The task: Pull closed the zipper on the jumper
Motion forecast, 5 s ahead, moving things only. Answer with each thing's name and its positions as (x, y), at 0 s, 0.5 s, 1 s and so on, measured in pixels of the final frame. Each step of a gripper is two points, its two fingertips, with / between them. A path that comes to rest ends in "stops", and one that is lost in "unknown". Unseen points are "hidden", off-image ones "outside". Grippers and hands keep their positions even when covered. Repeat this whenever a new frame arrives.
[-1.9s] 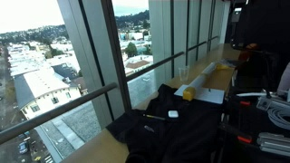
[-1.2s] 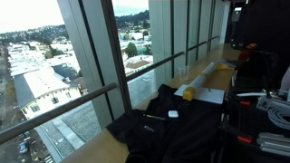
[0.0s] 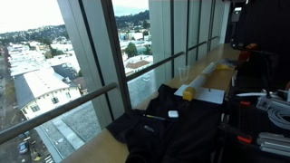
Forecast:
gripper: (231, 24)/(234, 22) (231, 24)/(234, 22) (222, 34)/(224, 34) (208, 61)/(208, 65) (198, 77)/(198, 82) (188, 88)/(188, 95) (187, 93)/(187, 101) (188, 96)/(187, 104) (188, 97)/(186, 105) (187, 99)/(186, 107) (189, 99)/(188, 108)

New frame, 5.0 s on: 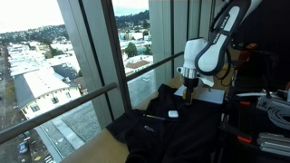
black jumper zipper pull: (188, 104) (188, 104) (189, 104) (187, 103) (185, 107) (181, 114) (175, 126) (166, 142) hidden hidden hidden
gripper: (189, 99)/(188, 108) (189, 102)/(188, 107) (190, 105)/(190, 105) (187, 104)/(187, 104) (184, 108)/(184, 108) (181, 115)/(181, 115) (173, 126)/(173, 127) (163, 144)/(163, 144) (155, 161)/(155, 161) outside outside

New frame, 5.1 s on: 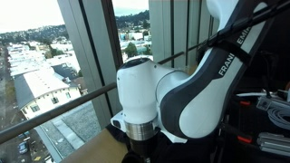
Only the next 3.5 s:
gripper: outside outside (161, 153)/(161, 153) (168, 135)/(173, 144) (173, 94)/(179, 105) (182, 70)/(185, 76) (190, 51)/(192, 54) (192, 49)/(194, 53)

